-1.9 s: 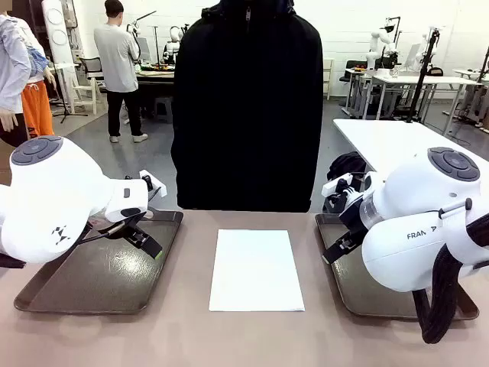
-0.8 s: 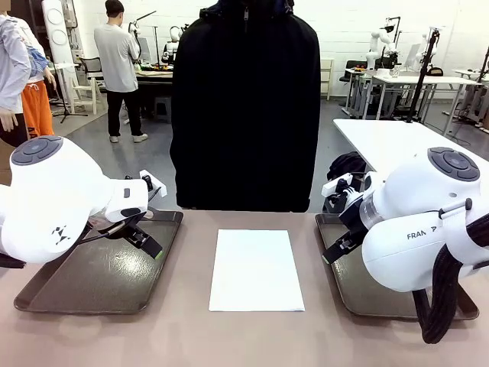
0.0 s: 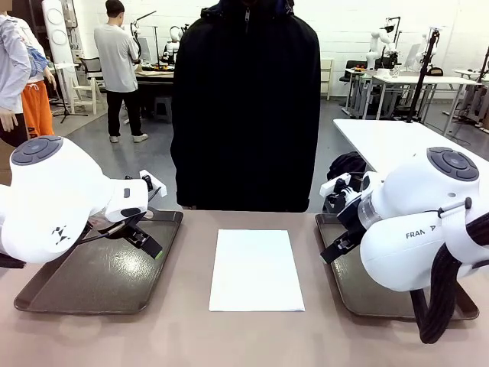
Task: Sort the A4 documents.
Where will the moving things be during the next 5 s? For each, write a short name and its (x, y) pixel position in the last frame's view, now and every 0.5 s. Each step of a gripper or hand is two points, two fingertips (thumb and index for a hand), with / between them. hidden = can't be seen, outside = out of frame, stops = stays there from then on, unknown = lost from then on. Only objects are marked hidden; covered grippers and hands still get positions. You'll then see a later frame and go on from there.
white A4 paper sheet: (255, 270) (255, 270) (255, 270) (255, 270) (255, 270) (255, 270) (255, 270) (255, 270) (255, 270) (255, 267) (255, 252)
hand on the left: (196, 216)/(190, 222) (196, 216)/(190, 222) (196, 215)/(191, 222) (196, 215)/(191, 222) (196, 215)/(191, 222) (196, 215)/(191, 222) (193, 182)/(190, 187) (215, 204)/(206, 212) (229, 231)/(218, 235) (224, 228)/(217, 230) (214, 215)/(212, 218)
hand on the right: outside outside outside outside outside outside (296, 174)/(301, 180) (288, 207)/(296, 214) (281, 230)/(291, 237) (280, 229)/(289, 236) (279, 219)/(287, 228)
robot's left gripper: (158, 255)/(134, 238) (153, 239)/(130, 224) (129, 217)/(117, 206) (90, 218)/(81, 203) (82, 213)/(75, 199) (84, 217)/(77, 204) stops
robot's right gripper: (349, 243)/(324, 259) (355, 231)/(333, 245) (401, 218)/(383, 227) (433, 210)/(414, 216) (439, 216)/(421, 221) stops

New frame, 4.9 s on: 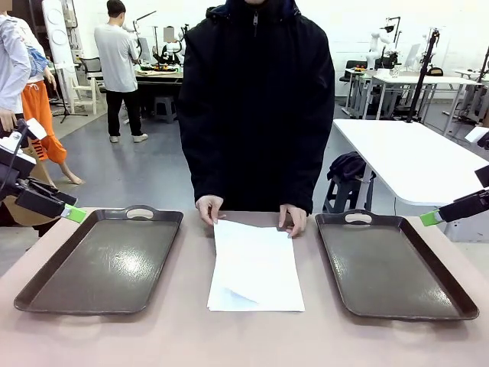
white A4 paper sheet: (256, 261) (251, 216) (246, 206) (244, 197) (241, 189) (238, 186) (230, 181) (231, 189) (228, 186) (228, 185) (241, 186)
hand on the left: (215, 222)/(213, 225) (210, 187)/(209, 192) (210, 186)/(208, 190) (213, 181)/(210, 186) (216, 177)/(211, 181) (211, 177)/(207, 181) (204, 174)/(200, 178) (204, 177)/(199, 180) (202, 176)/(197, 179) (200, 176)/(196, 180) (156, 202)/(138, 214)
hand on the right: (280, 226)/(289, 236) (274, 190)/(282, 196) (270, 187)/(277, 189) (273, 183)/(280, 185) (275, 179)/(283, 181) (271, 179)/(279, 181) (265, 176)/(265, 181) (264, 181)/(271, 183) (262, 179)/(270, 182) (261, 179)/(269, 181) (270, 180)/(278, 182)

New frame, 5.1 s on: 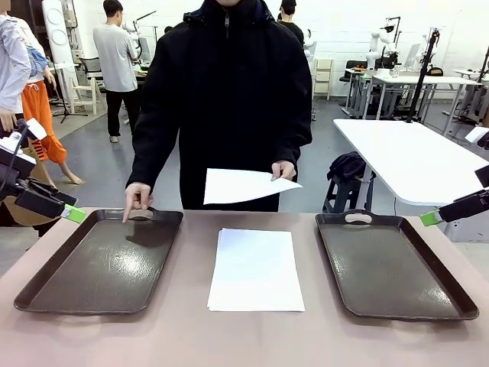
white A4 paper sheet: (244, 186) (250, 181) (256, 176) (261, 173) (261, 173) (258, 176) stops
hand on the left: (144, 208)/(124, 222) (148, 205)/(126, 218) (151, 201)/(128, 213) (154, 199)/(130, 210) (152, 200)/(129, 213) (153, 200)/(130, 213) (153, 201)/(131, 214) (155, 202)/(133, 215) stops
hand on the right: (273, 180)/(280, 182) (280, 177)/(288, 180) (288, 175)/(295, 178) (294, 173)/(301, 177) (293, 174)/(301, 178) (290, 176)/(299, 179) stops
robot's left gripper: (83, 218)/(76, 205) (83, 218)/(76, 205) (83, 218)/(75, 204) (100, 213)/(90, 207) (157, 194)/(144, 204) (186, 174)/(175, 195) (211, 168)/(203, 194) (227, 169)/(220, 196) (237, 166)/(231, 194) (244, 168)/(237, 196) (246, 176)/(242, 191)

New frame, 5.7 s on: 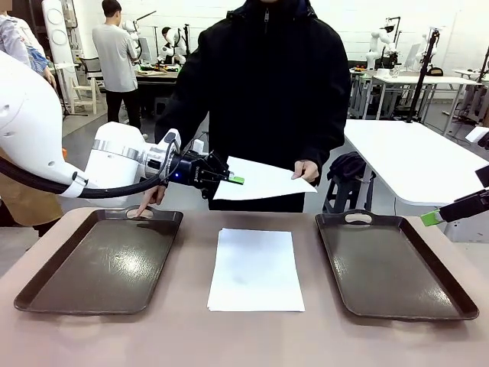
white A4 paper sheet: (258, 180) (260, 188) (252, 194) (239, 197) (232, 203) (212, 208) (175, 212) (155, 222) (140, 237) (128, 241) (125, 249)
hand on the right: (293, 178)/(301, 181) (294, 176)/(301, 181) (294, 191)/(299, 197) (293, 213)/(298, 218) outside outside outside outside outside outside outside
robot's left gripper: (244, 184)/(244, 185) (243, 186)/(243, 186) (243, 186)/(242, 187) (243, 186)/(242, 187) (241, 188)/(241, 189) (203, 180)/(203, 181) (174, 190)/(174, 190) (153, 203)/(153, 203) (134, 217)/(134, 217) (116, 225)/(116, 225) (111, 235)/(111, 235)

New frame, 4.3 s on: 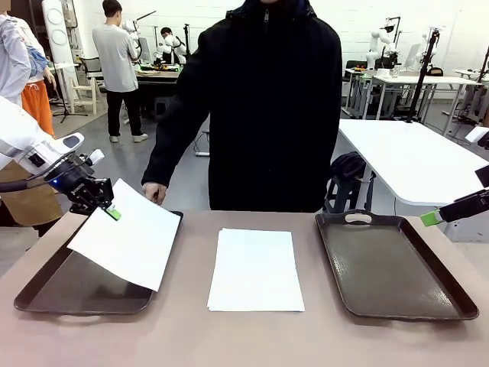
white A4 paper sheet: (129, 237) (126, 246) (119, 248) (119, 249) (119, 250) (119, 252) stops
hand on the left: (160, 203)/(138, 214) (161, 200)/(138, 212) (161, 199)/(138, 211) (162, 199)/(138, 210) (162, 199)/(138, 210) (167, 199)/(144, 210) (188, 200)/(174, 207) (205, 201)/(197, 206) (205, 206)/(198, 211) (205, 210)/(199, 216) (205, 211)/(199, 218)
robot's left gripper: (119, 219)/(119, 220) (115, 234)/(115, 234) (103, 234)/(103, 235) (105, 240)/(105, 240) (107, 240)/(104, 241) (109, 239)/(91, 244) (109, 234)/(82, 241) (108, 232)/(79, 239) (109, 233)/(80, 239) (109, 233)/(80, 239) (110, 227)/(80, 230)

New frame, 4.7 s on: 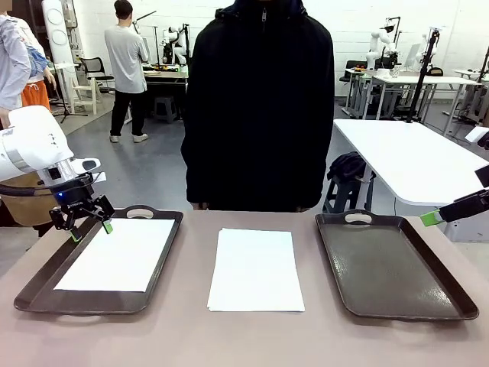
hand on the left: (206, 212)/(199, 218) (204, 211)/(198, 217) (203, 210)/(197, 217) (201, 210)/(195, 217) (200, 210)/(194, 217) (200, 211)/(194, 218) (200, 211)/(194, 218) (199, 212)/(193, 219) (204, 206)/(197, 214) (225, 197)/(213, 207) (237, 235)/(216, 239)
hand on the right: (297, 215)/(302, 222) (295, 214)/(300, 221) (294, 214)/(298, 221) (293, 214)/(297, 221) (292, 215)/(296, 222) (292, 215)/(296, 222) (292, 215)/(296, 222) (292, 216)/(296, 222) (291, 211)/(295, 216) (282, 195)/(287, 201) (272, 216)/(283, 231)
robot's left gripper: (109, 233)/(80, 239) (116, 202)/(86, 201) (107, 150)/(81, 150) (83, 133)/(65, 123) (120, 186)/(99, 177) (121, 188)/(103, 181) (109, 192)/(97, 186) stops

